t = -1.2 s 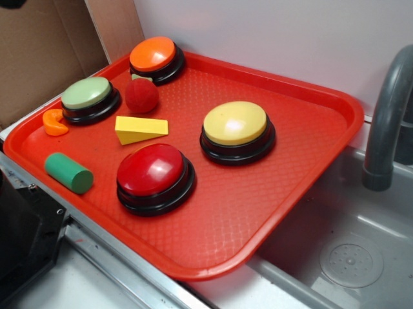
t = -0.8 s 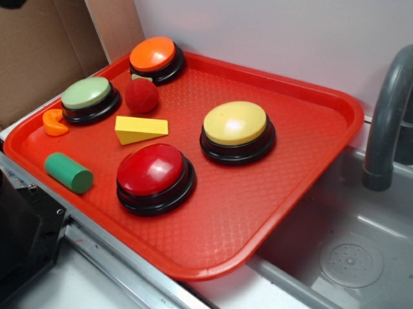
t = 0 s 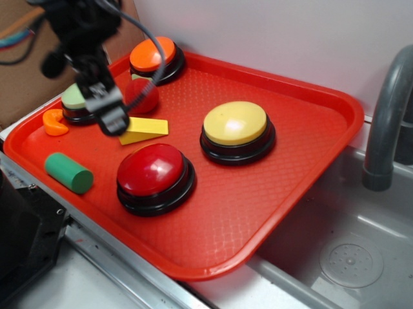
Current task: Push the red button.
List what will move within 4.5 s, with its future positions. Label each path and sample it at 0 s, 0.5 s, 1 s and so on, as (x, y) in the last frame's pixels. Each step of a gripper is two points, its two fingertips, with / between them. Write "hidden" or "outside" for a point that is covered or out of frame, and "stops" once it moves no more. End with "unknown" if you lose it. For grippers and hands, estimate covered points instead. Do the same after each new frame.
robot's right gripper: (107, 92)/(120, 123) (158, 137)/(170, 169) (151, 151)/(164, 188) (151, 159)/(165, 194) (131, 147)/(146, 182) (81, 103)/(103, 131) (63, 85)/(86, 110) (49, 66)/(76, 86) (41, 55)/(69, 71) (33, 51)/(61, 64)

